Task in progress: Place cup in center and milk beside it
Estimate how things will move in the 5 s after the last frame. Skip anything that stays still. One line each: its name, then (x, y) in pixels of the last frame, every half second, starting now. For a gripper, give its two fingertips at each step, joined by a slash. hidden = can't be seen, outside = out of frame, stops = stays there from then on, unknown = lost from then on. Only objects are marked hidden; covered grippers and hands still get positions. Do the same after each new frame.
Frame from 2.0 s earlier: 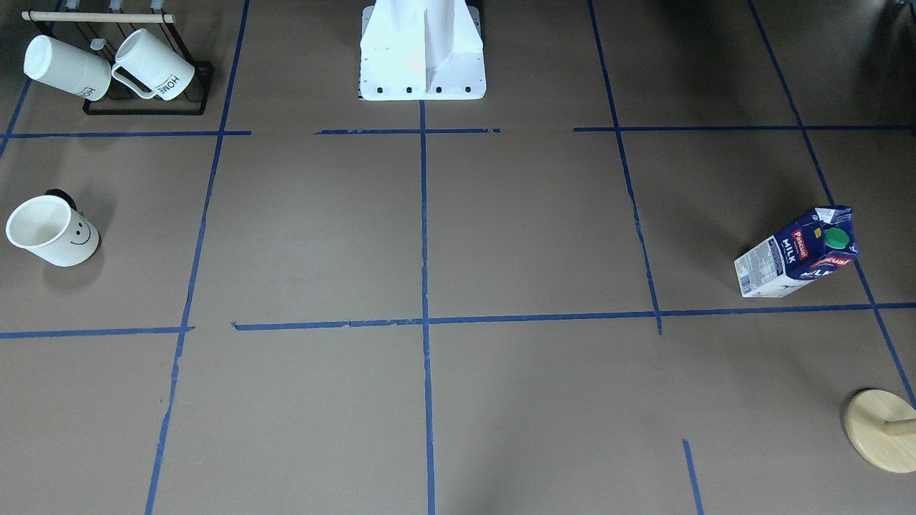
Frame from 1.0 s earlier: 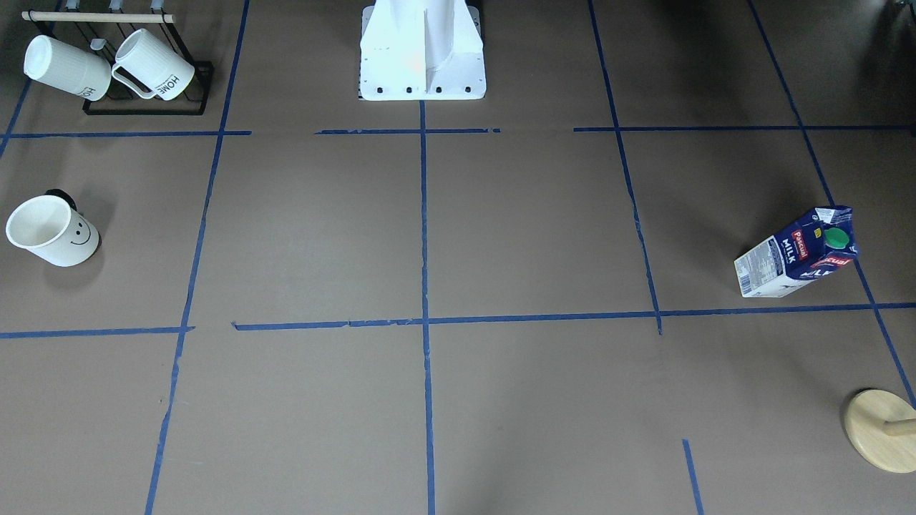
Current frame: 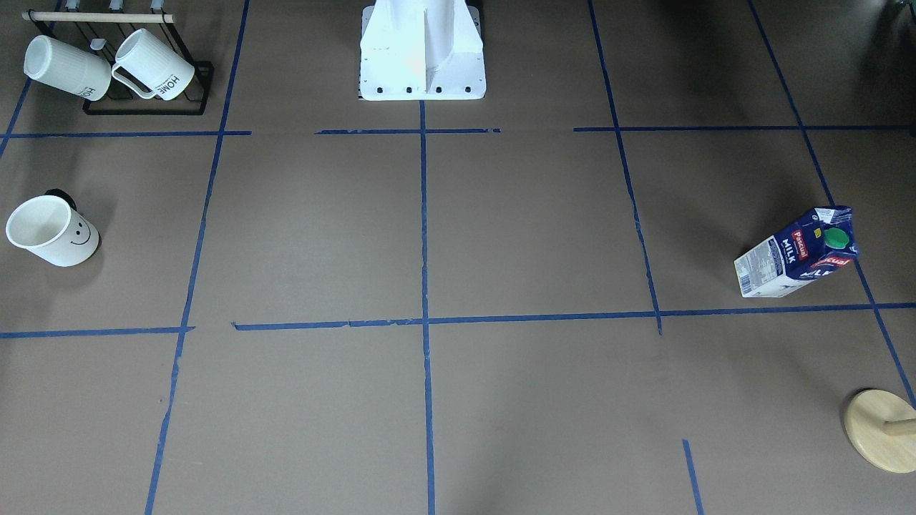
white smiley mug with black handle: (54, 230) (54, 230) (54, 230) (54, 230) (70, 239) (94, 252) (215, 257) (337, 262) (401, 266) stops
robot's right gripper: outside (14, 218)/outside (35, 229)/outside (41, 234)/outside (34, 244)/(30, 245) (91, 263)/(87, 263) (270, 268)/(266, 268) (365, 265)/(361, 264) (378, 269)/(374, 269) (386, 269)/(363, 269) (339, 270)/(278, 270)

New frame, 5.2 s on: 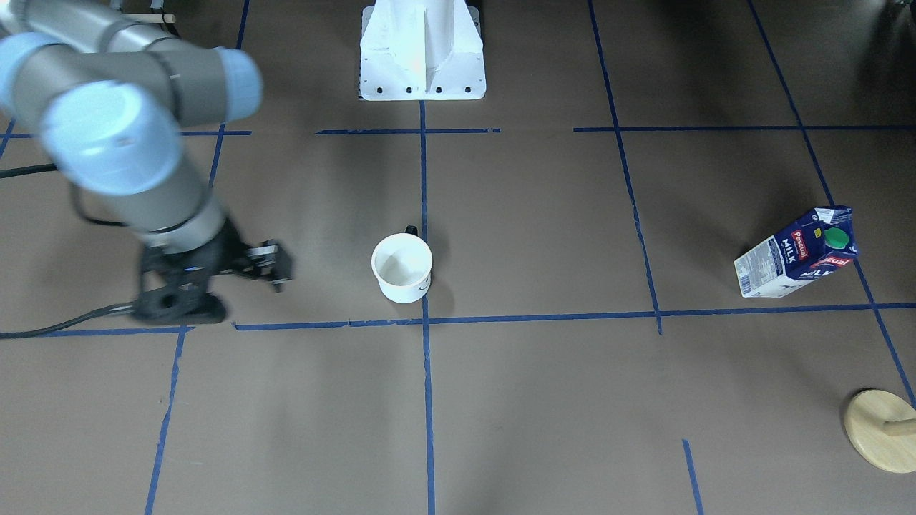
blue and white milk carton: (796, 253) (796, 253) (796, 253) (796, 253) (796, 253) (796, 253) (791, 256) (778, 262) (726, 266) (525, 260) (487, 255)
robot's left gripper: outside outside outside (903, 207)/(846, 200) (863, 227)/(810, 222) (852, 236)/(800, 232) (846, 243)/(805, 240) (832, 250)/(808, 247) (765, 256)/(738, 255) (552, 244)/(526, 245) (490, 244)/(464, 245)
robot's right gripper: (283, 284)/(217, 286) (30, 277)/outside outside outside stops

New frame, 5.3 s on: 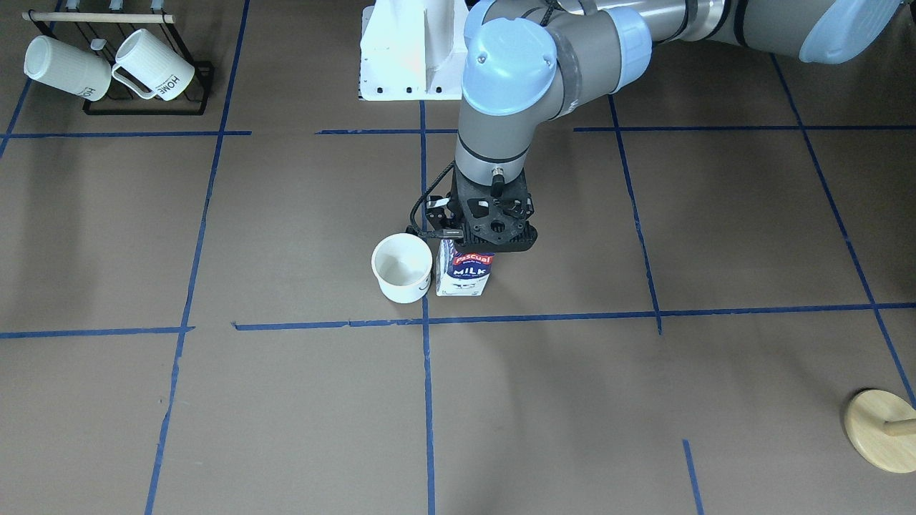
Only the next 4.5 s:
robot's left gripper: (485, 242)/(460, 243) (492, 240)/(456, 241) (537, 204)/(475, 202) (744, 207)/(677, 192) outside/(873, 175) outside outside stops

